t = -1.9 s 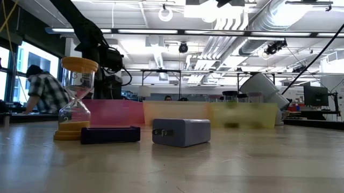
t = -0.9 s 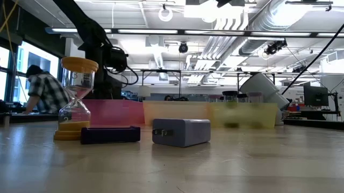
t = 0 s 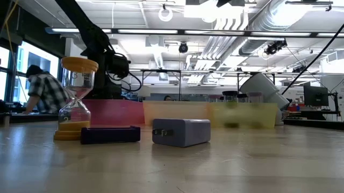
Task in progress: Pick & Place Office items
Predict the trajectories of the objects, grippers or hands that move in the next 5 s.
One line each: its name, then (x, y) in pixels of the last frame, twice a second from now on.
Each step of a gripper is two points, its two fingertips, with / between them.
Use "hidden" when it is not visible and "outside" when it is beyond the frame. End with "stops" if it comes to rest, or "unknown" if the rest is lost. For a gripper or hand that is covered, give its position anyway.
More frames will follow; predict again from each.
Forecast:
robot's left gripper: (91, 118)/(99, 118) (90, 116)/(100, 115) (97, 98)/(106, 96) (109, 55)/(115, 44) (107, 20)/outside outside outside (65, 41)/(34, 19) (78, 58)/(55, 43) (88, 68)/(72, 58) (91, 86)/(77, 78)
robot's right gripper: (217, 0)/(217, 8) outside/(216, 7) outside/(217, 7) outside/(217, 3) outside outside outside outside outside stops

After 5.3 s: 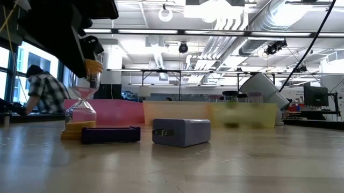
hourglass with orange caps: (83, 99) (88, 100) hidden hidden hidden hidden hidden hidden hidden hidden (228, 19)
robot's left gripper: (99, 85)/(86, 77) (100, 84)/(92, 77) outside outside outside outside outside outside outside outside outside
robot's right gripper: outside outside outside outside outside outside outside outside outside outside (231, 9)/(236, 11)

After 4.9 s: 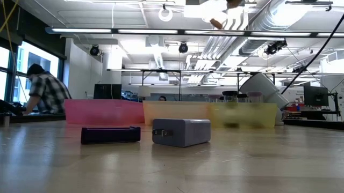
hourglass with orange caps: (225, 13) (240, 43) (239, 60) (238, 77) (237, 92) (235, 98) (234, 106) (233, 110) stops
robot's left gripper: outside outside outside/(135, 5) (136, 2)/(140, 5) (137, 2)/(141, 3) (138, 1)/(141, 2) (137, 5)/(140, 6) (136, 6)/(139, 7) (136, 7)/(139, 8) (137, 9)/(139, 9) (138, 13)/(140, 11)
robot's right gripper: (229, 2)/(234, 4) (239, 36)/(245, 37) (237, 66)/(242, 66) (238, 73)/(239, 72) (240, 80)/(239, 79) (237, 84)/(235, 83) (237, 95)/(235, 95) (235, 101)/(234, 101) (233, 102)/(232, 101) (236, 100)/(234, 97) (229, 95)/(231, 95)

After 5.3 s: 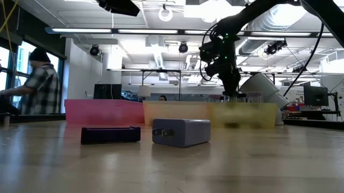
clear hourglass with pink caps: (255, 109) (255, 109) (256, 109) (256, 109) (261, 109) stops
clear hourglass with black caps: (241, 110) (241, 110) (242, 110) (243, 110) (246, 109) stops
robot's left gripper: (138, 14)/(140, 11) (137, 16)/(139, 13) (137, 17)/(139, 13) (136, 18)/(138, 15) stops
robot's right gripper: (231, 95)/(234, 96) (231, 98)/(235, 99) (234, 106)/(238, 106) (235, 112)/(237, 110) (235, 113)/(238, 112) (234, 114)/(235, 113) (234, 113)/(234, 113) (231, 115)/(233, 114) (232, 117)/(233, 116) stops

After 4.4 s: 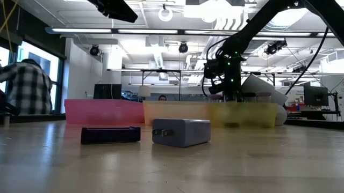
robot's left gripper: (135, 21)/(138, 17) (136, 20)/(138, 17) (136, 19)/(139, 16) (137, 19)/(139, 14) (137, 19)/(139, 14) (138, 18)/(139, 12) (138, 18)/(139, 13) (138, 21)/(139, 15) (136, 25)/(137, 20) stops
robot's right gripper: (233, 120)/(234, 118) (233, 119)/(233, 118) (233, 111)/(234, 109) (231, 97)/(232, 96) (231, 85)/(231, 85) (230, 85)/(230, 85) (230, 86)/(230, 85) (232, 87)/(230, 84) (225, 78)/(224, 74) (210, 49)/(210, 47) (214, 71)/(213, 71)

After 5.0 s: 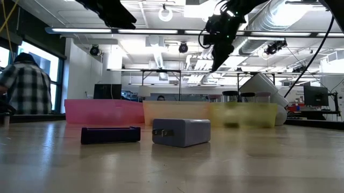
robot's left gripper: (136, 28)/(136, 21) (136, 27)/(136, 20) (136, 28)/(136, 20) (135, 29)/(135, 22) (135, 30)/(135, 23) (134, 31)/(135, 24) (136, 32)/(137, 25) (138, 37)/(139, 30) stops
robot's right gripper: (214, 71)/(213, 71) (215, 71)/(215, 72) (219, 73)/(219, 69) (224, 83)/(220, 83) (226, 92)/(225, 93) (226, 92)/(225, 93) (224, 92)/(225, 93) (224, 92)/(224, 92) (230, 105)/(226, 103) (227, 111)/(222, 107) (224, 111)/(220, 107)

